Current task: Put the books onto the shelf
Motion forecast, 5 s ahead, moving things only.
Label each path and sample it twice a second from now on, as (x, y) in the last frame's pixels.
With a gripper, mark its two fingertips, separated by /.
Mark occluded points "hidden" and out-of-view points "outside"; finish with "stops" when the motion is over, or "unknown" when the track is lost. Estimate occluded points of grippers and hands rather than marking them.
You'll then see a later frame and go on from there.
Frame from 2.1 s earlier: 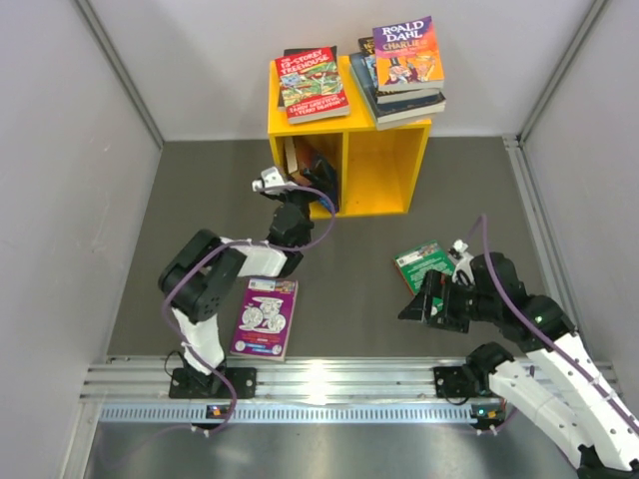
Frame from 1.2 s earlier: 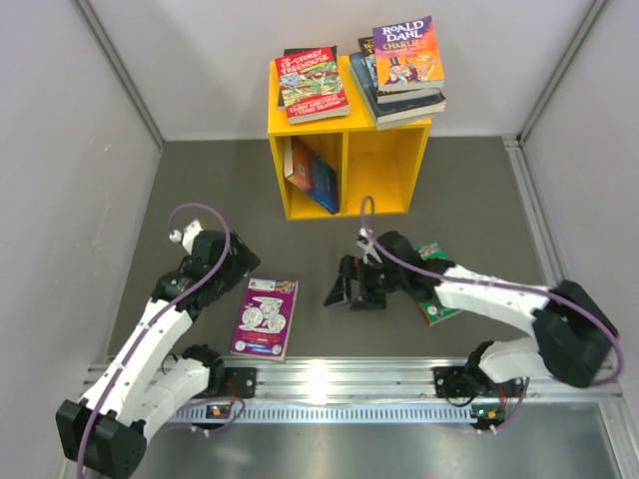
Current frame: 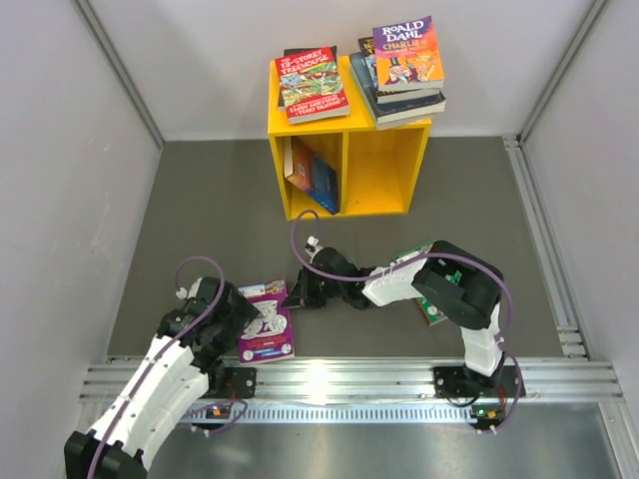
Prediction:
purple book: (265, 321) (287, 318) (318, 310) (323, 305) (321, 273) (313, 202) (331, 183) (322, 181) (316, 179) stops
robot's left gripper: (238, 341)/(260, 317) (252, 304)/(270, 281) (279, 296)/(291, 281) (299, 311)/(312, 300) (309, 284)/(314, 282) (302, 202)/(309, 200) (323, 179)/(331, 178) (304, 177)/(313, 176) (310, 181)/(319, 179) (318, 172)/(325, 169) (316, 167)/(323, 165)
robot's right gripper: (283, 308)/(284, 308) (311, 300)/(311, 300) (341, 297)/(342, 297) (344, 292)/(344, 292) (351, 279)/(354, 280) (378, 284)/(393, 288) (395, 287)/(413, 289) (405, 299)/(424, 299) (409, 305)/(429, 304) (408, 311)/(428, 309) (408, 314)/(426, 310)

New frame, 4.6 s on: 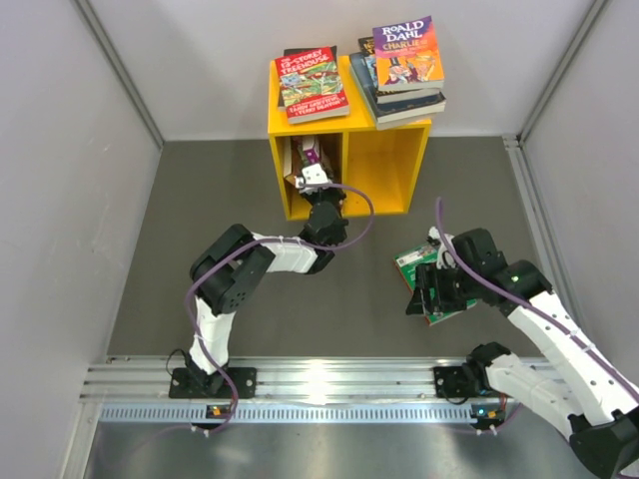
robot's left gripper: (318, 171)/(326, 168) (314, 167)/(322, 164) (308, 180)/(315, 176) (312, 186)/(331, 174) (299, 190)/(330, 176) (291, 177)/(313, 165) (271, 166)/(298, 151) (282, 195)/(306, 180) (296, 190)/(313, 180) (306, 181)/(312, 178) (304, 159)/(311, 156)
robot's right gripper: (408, 311)/(427, 309) (408, 314)/(426, 311) (408, 315)/(425, 311) (407, 317)/(424, 312) (407, 315)/(425, 311) (397, 300)/(414, 298) (398, 291)/(416, 290) (392, 282)/(409, 282) (395, 281)/(413, 282) stops

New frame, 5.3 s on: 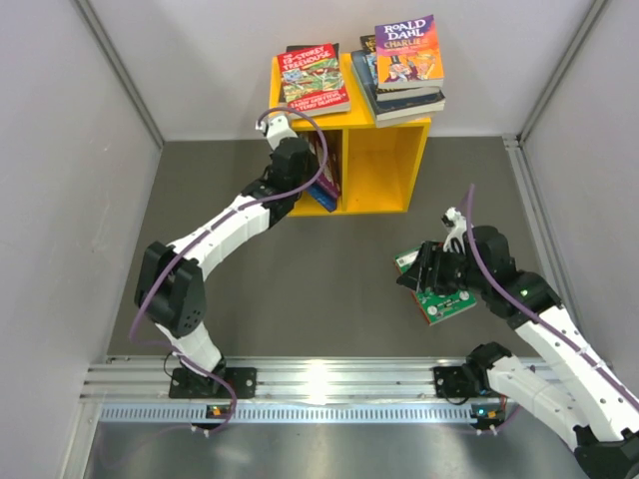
green book: (434, 282) (434, 282) (434, 282) (434, 282) (434, 282) (434, 282) (427, 291) (345, 302) (310, 305) stops
robot's left gripper: (306, 161)/(313, 158) (305, 159)/(316, 155) (295, 163)/(316, 154) (247, 160)/(279, 141) (224, 196)/(255, 176) (214, 224)/(242, 202) (211, 232)/(238, 212) (244, 256)/(269, 238) (262, 305)/(289, 286) (284, 317)/(306, 297) (290, 311)/(310, 291)
robot's right gripper: (399, 279)/(417, 280) (400, 279)/(418, 279) (400, 279)/(418, 280) (395, 283)/(415, 286) (406, 274)/(441, 273) (408, 291)/(441, 283) (415, 290)/(417, 289) (309, 299)/(330, 296) (338, 294)/(365, 296) (314, 300)/(336, 305) (318, 311)/(321, 312)

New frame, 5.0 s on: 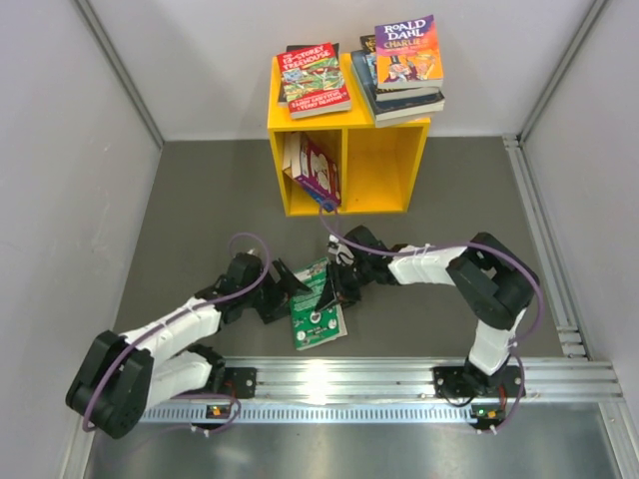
green book: (316, 304) (345, 258) (343, 260) (341, 262) (321, 261) (318, 221) (320, 183) (314, 172) (314, 169) (316, 169) (319, 170)
robot's left gripper: (289, 311)/(309, 291) (283, 285)/(301, 269) (309, 260)/(322, 246) (334, 238)/(338, 236) (325, 237)/(329, 236) (293, 194)/(299, 193) (304, 159)/(310, 157) (288, 148)/(294, 146) (294, 141)/(300, 138) (297, 154)/(319, 140) (283, 159)/(312, 140)
robot's right gripper: (318, 311)/(321, 312) (346, 265)/(348, 268) (346, 271)/(348, 273) (340, 274)/(341, 277) (341, 273)/(351, 285) (369, 290)/(385, 299) (378, 297)/(396, 305) (380, 303)/(399, 312) (384, 314)/(404, 324) (389, 322)/(410, 331) (387, 320)/(408, 329)

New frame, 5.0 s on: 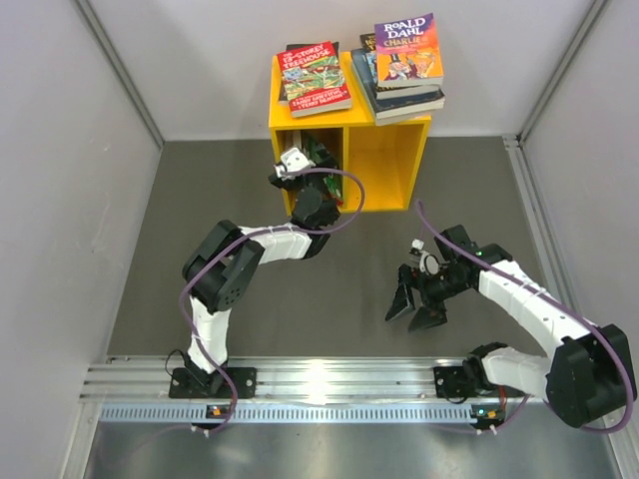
robot's left gripper: (283, 159)/(312, 140) (252, 160)/(283, 138) (206, 191)/(244, 174) (210, 254)/(245, 244) (198, 266)/(229, 256) (191, 242)/(221, 231) (208, 243)/(237, 238) (207, 238)/(237, 233) (211, 234)/(241, 231) stops
robot's right gripper: (387, 320)/(408, 328) (385, 312)/(404, 321) (385, 266)/(405, 272) (405, 242)/(428, 241) (425, 253)/(447, 251) (415, 245)/(439, 250) (411, 243)/(436, 248) (433, 220)/(469, 228) (444, 237)/(479, 239) (451, 224)/(485, 227) (451, 223)/(485, 226)

